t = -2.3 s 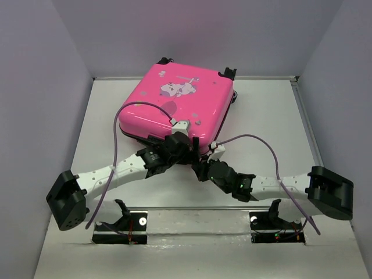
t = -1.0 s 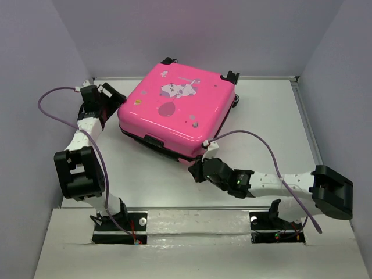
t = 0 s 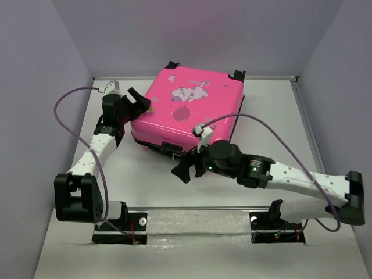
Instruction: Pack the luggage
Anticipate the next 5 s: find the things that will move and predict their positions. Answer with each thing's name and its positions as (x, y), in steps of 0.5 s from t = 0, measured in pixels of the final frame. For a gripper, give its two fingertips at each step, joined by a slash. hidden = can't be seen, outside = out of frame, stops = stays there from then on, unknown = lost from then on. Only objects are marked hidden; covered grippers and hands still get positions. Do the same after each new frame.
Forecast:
pink hard-shell suitcase: (188, 114) (192, 116) (196, 115) (196, 111) (196, 112) (196, 112) (196, 112) (197, 111) (203, 110) (210, 107) (208, 111)
robot's left gripper: (137, 110)/(150, 102) (141, 115)/(155, 107) (151, 130)/(167, 124) (164, 141)/(181, 138) (165, 130)/(183, 127) (162, 144)/(179, 143) (174, 157)/(188, 158) (177, 154)/(192, 155) (185, 143)/(200, 145) (180, 133)/(198, 133) (139, 94)/(151, 84)
robot's right gripper: (172, 168)/(187, 157) (243, 107)/(260, 114) (229, 99)/(239, 105) (222, 80)/(233, 85) (225, 116)/(226, 115) (222, 154)/(225, 153) (220, 150)/(223, 148) (220, 148)/(220, 148) (204, 171)/(204, 171) (186, 167)/(186, 167) (184, 174)/(184, 174)

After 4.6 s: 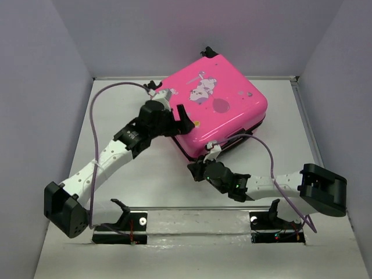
pink hard-shell suitcase: (211, 107) (207, 111) (206, 114) (206, 114) (205, 116) (203, 118) (197, 117) (192, 117) (189, 118) (190, 116) (190, 111)
robot's left gripper: (176, 127)/(194, 125) (141, 97)/(152, 86) (147, 94)/(155, 82) (150, 88)/(153, 81) (145, 73)/(148, 66) (141, 93)/(145, 85) (135, 102)/(139, 94) (122, 124)/(127, 115) (116, 118)/(131, 112) (189, 159)/(198, 163) (207, 150)/(221, 154)
robot's right gripper: (186, 167)/(186, 167) (184, 175)/(184, 175) (188, 179)/(188, 179) (188, 179)/(188, 179) (194, 178)/(194, 178) (197, 182)/(197, 182) (203, 182)/(203, 182) (223, 168)/(223, 168) (227, 164)/(227, 164) (224, 165)/(224, 165) (222, 163)/(222, 163)

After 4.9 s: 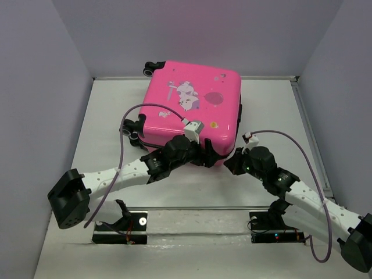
pink hard-shell suitcase: (190, 112) (190, 107) (190, 107) (189, 108) (189, 109) (189, 110) (189, 112) (190, 114) (192, 115) (192, 112) (203, 111)
robot's left gripper: (205, 150)/(219, 155) (209, 148)/(223, 151) (189, 137)/(205, 136) (119, 112)/(132, 102) (124, 113)/(133, 100) (126, 105)/(130, 97) (123, 116)/(127, 108) (134, 131)/(138, 124) (145, 140)/(150, 134) (158, 141)/(164, 136) (183, 143)/(191, 140)
robot's right gripper: (222, 163)/(222, 163) (210, 164)/(210, 164) (205, 160)/(205, 160) (199, 169)/(199, 169) (200, 169)/(200, 169) (200, 170)/(200, 170) (204, 167)/(204, 167) (209, 156)/(209, 156) (190, 162)/(190, 162) (169, 170)/(169, 170) (191, 171)/(191, 171)

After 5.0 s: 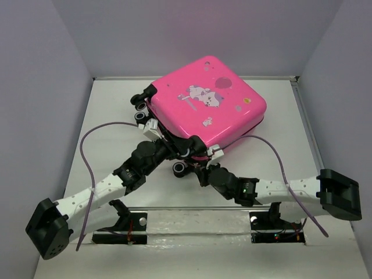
pink hard-shell suitcase: (203, 111) (206, 114) (209, 116) (210, 117) (210, 117) (208, 113) (202, 107) stops
robot's left gripper: (183, 143)/(191, 140) (158, 108)/(176, 105) (127, 115)/(146, 113) (134, 110)/(152, 112) (139, 108)/(154, 111) (141, 113)/(156, 116) (166, 139)/(166, 139) (203, 155)/(215, 165) (219, 148)/(233, 156) (222, 149)/(233, 156) (225, 149)/(234, 154)
robot's right gripper: (191, 171)/(191, 171) (203, 174)/(203, 174) (205, 176)/(205, 176) (205, 177)/(205, 177) (205, 177)/(205, 177) (213, 167)/(213, 167) (226, 149)/(226, 149) (226, 160)/(226, 160) (222, 160)/(226, 159) (223, 156)/(228, 156) (222, 155)/(222, 155)

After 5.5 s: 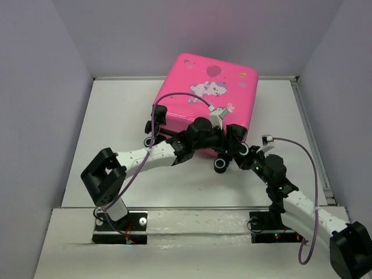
pink hard-shell suitcase: (205, 106) (210, 103) (215, 99) (219, 96) (219, 96) (218, 96) (217, 102) (218, 112) stops
robot's left gripper: (236, 145)/(245, 148) (252, 129)/(261, 129) (251, 130)/(267, 132) (149, 116)/(169, 114) (165, 125)/(183, 128) (166, 119)/(181, 122) (171, 121)/(182, 122) (183, 149)/(191, 148) (186, 152)/(194, 150) (181, 148)/(190, 146) (180, 148)/(189, 146)
robot's right gripper: (229, 153)/(229, 153) (221, 142)/(221, 142) (207, 153)/(207, 153) (208, 159)/(208, 159) (208, 160)/(211, 159) (208, 161)/(212, 160) (212, 154)/(220, 153) (227, 150)/(236, 150) (234, 155)/(241, 156) (234, 159)/(242, 160) (235, 156)/(242, 156)

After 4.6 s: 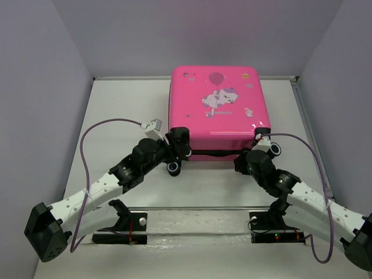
robot's left gripper: (181, 148)/(189, 146) (180, 148)/(189, 146) (180, 147)/(188, 145) (184, 147)/(191, 145) (196, 149)/(204, 146) (191, 143)/(198, 138) (190, 150)/(198, 144) (190, 150)/(199, 144) (187, 147)/(196, 140) (165, 146)/(170, 144) (179, 161)/(184, 161)
robot's right gripper: (235, 159)/(243, 160) (235, 154)/(242, 155) (238, 150)/(240, 150) (235, 150)/(235, 150) (192, 161)/(192, 161) (176, 155)/(176, 155) (188, 164)/(200, 158) (181, 154)/(197, 146) (176, 151)/(186, 146) stops

